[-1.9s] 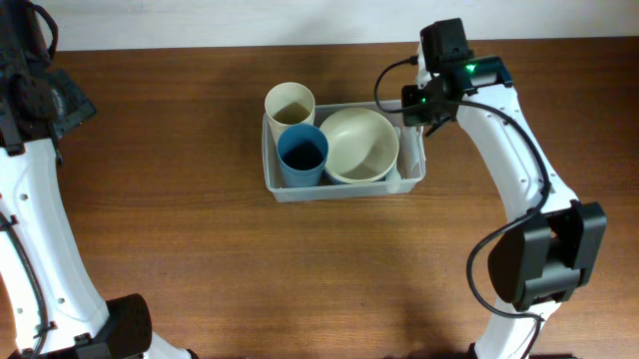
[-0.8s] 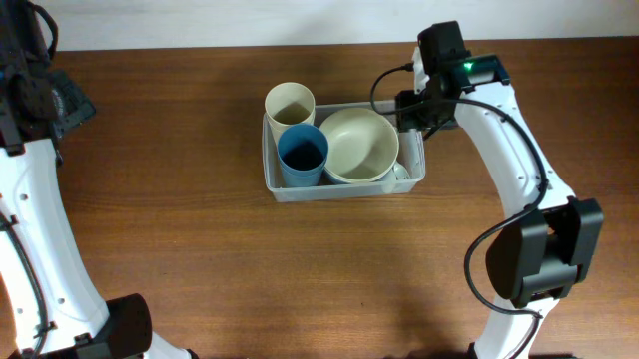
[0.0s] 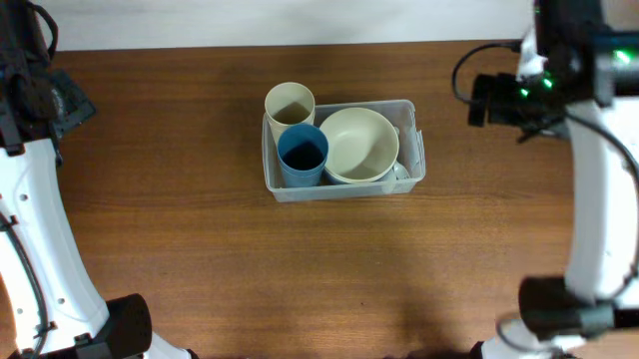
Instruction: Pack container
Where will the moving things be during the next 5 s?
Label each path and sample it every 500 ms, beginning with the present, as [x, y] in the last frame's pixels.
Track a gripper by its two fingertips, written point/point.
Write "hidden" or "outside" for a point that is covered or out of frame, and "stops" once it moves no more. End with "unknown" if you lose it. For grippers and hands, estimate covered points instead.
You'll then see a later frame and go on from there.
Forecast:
robot's right gripper: [471, 116]/[532, 125] [440, 184]/[505, 185] [447, 193]/[513, 191] [495, 213]/[566, 212] [488, 204]/[555, 203] [470, 209]/[531, 208] [462, 210]/[520, 209] [459, 213]/[515, 211] [445, 219]/[500, 210] [448, 222]/[502, 216] [448, 222]/[502, 216]

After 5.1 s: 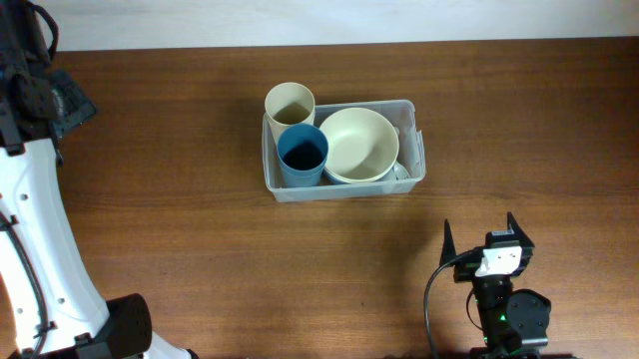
robot's left gripper: outside/[61, 112] outside/[61, 112] [10, 145]/[73, 107] [130, 74]/[191, 69] [135, 156]/[195, 152] [129, 202]/[192, 197] [132, 216]/[193, 209] [142, 226]/[199, 218] [150, 232]/[204, 226] stops

